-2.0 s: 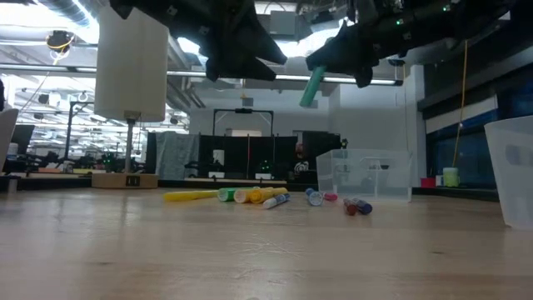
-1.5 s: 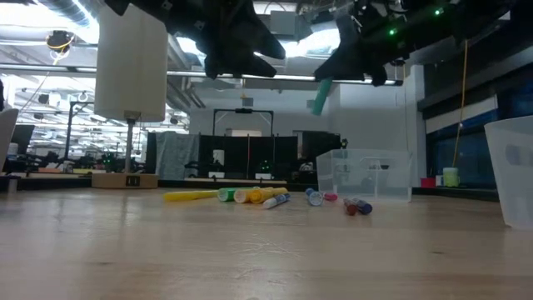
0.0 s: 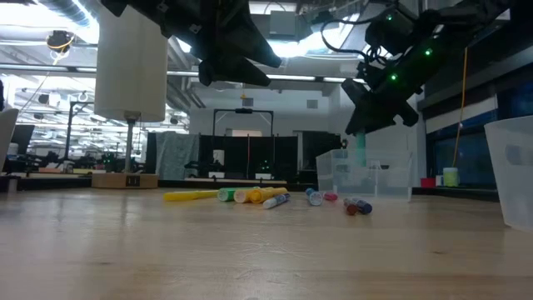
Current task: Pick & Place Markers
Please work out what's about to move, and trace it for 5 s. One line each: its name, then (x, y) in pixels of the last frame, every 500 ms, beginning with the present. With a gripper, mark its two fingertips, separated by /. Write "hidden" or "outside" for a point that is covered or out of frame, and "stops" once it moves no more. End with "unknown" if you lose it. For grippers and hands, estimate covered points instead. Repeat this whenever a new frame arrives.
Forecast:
teal marker: (361, 143) (367, 170) (371, 192) stops
yellow marker: (197, 195) (197, 195) (197, 195) (197, 195) (197, 195) (196, 195) (196, 195) (194, 195) (188, 194) (190, 171) (199, 115)
pink marker: (328, 197) (322, 197) (317, 197) stops
robot's left gripper: (270, 83)/(279, 66) (271, 81)/(278, 66) (269, 83)/(279, 69) (233, 120)/(247, 116) (215, 147)/(229, 146) (201, 165)/(217, 166) (189, 193)/(204, 197) (190, 200)/(198, 203) (192, 199)/(193, 200) (193, 173)/(195, 174) (204, 113)/(205, 113)
robot's right gripper: (347, 131)/(355, 133) (339, 126)/(355, 130) (309, 82)/(318, 93) (310, 34)/(302, 47) (329, 5)/(308, 22) (328, 6)/(308, 22) (325, 9)/(307, 25) (325, 9)/(307, 26) (325, 10)/(307, 28) (325, 10)/(307, 28) (316, 18)/(303, 34)

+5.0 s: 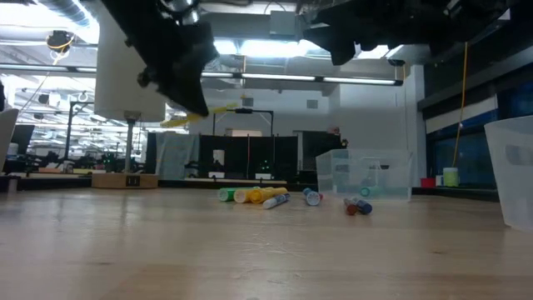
yellow marker: (199, 115) (193, 85) (197, 58) (222, 8) (230, 2) (189, 2) (149, 2) (108, 2) hidden hidden hidden
robot's left gripper: (204, 113)/(205, 113) (200, 79)/(202, 79) (201, 54)/(203, 54) outside outside outside outside outside outside outside outside
robot's right gripper: (316, 18)/(303, 34) (314, 9)/(302, 25) (312, 1)/(301, 17) outside/(301, 12) outside outside outside/(277, 14) (289, 8)/(276, 24) stops

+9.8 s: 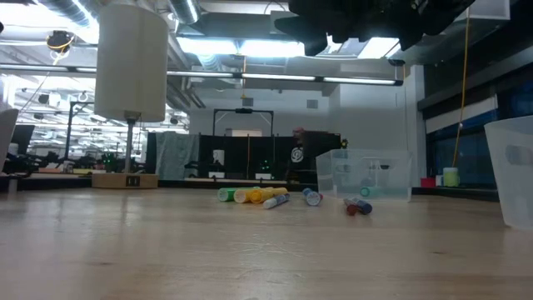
green marker: (238, 194) (238, 194) (238, 194) (238, 194) (238, 194) (238, 194) (238, 194) (238, 194) (238, 194) (235, 194) (227, 193)
robot's left gripper: outside outside outside outside (174, 22)/(180, 4) (222, 81)/(230, 74) (226, 141)/(235, 139) (233, 164)/(242, 163) (233, 175)/(242, 175) (235, 186)/(244, 187) (219, 196)/(227, 197)
robot's right gripper: (288, 10)/(276, 25) (289, 10)/(276, 25) (288, 9)/(276, 25) (288, 6)/(276, 23) outside/(276, 13) outside/(286, 4) outside/(286, 10) outside/(284, 14) (307, 8)/(290, 29) (316, 11)/(297, 33) (316, 11)/(297, 33)

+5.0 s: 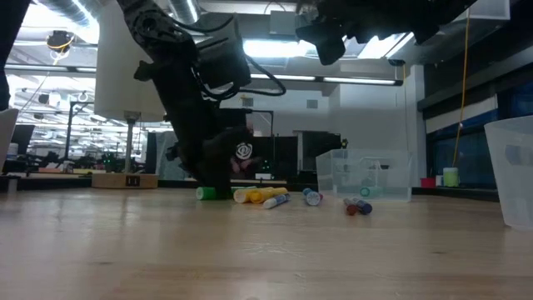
green marker: (227, 193) (224, 193) (223, 174) (220, 120) (206, 63) (189, 18) (197, 5) (203, 5) (206, 11) (207, 11) (209, 13)
robot's left gripper: (219, 196)/(227, 197) (211, 198)/(215, 199) (210, 179)/(213, 179) (211, 123)/(214, 123) (197, 69)/(199, 66) (194, 18)/(193, 11) (205, 3)/outside (211, 7)/(210, 0) (210, 17)/(209, 10) (210, 17)/(209, 10) (211, 19)/(209, 4)
robot's right gripper: (316, 11)/(297, 33) (315, 10)/(297, 32) (315, 10)/(296, 32) (314, 11)/(296, 33) (313, 6)/(295, 28) (282, 3)/(273, 22) outside/(256, 7) outside/(210, 14) outside/(207, 2) outside outside/(208, 2)

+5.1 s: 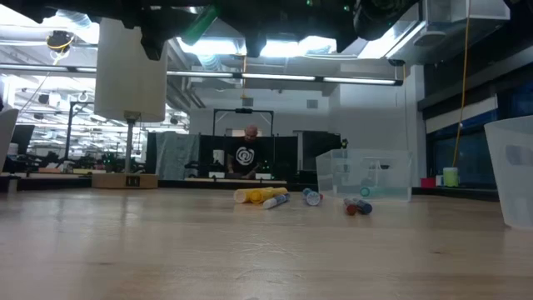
green marker: (210, 14) (227, 31) (240, 52) (260, 66) (311, 70) (341, 87) (350, 94) (358, 106) (362, 117) (354, 131) (352, 139)
robot's left gripper: (211, 20)/(209, 3) (210, 28)/(208, 8) (207, 40)/(205, 22) (204, 51)/(202, 34) (199, 52)/(195, 35) (200, 51)/(197, 34) (199, 53)/(195, 38) (202, 45)/(197, 33) (209, 44)/(207, 32) (208, 43)/(205, 29) (204, 53)/(199, 38)
robot's right gripper: (209, 0)/(208, 6) (222, 25)/(223, 30) (234, 52)/(237, 55) (257, 64)/(261, 66) (306, 68)/(310, 70) (335, 86)/(339, 87) (346, 95)/(351, 96) (349, 103)/(353, 104) (355, 116)/(360, 118) (347, 130)/(352, 131) (346, 144)/(351, 146)

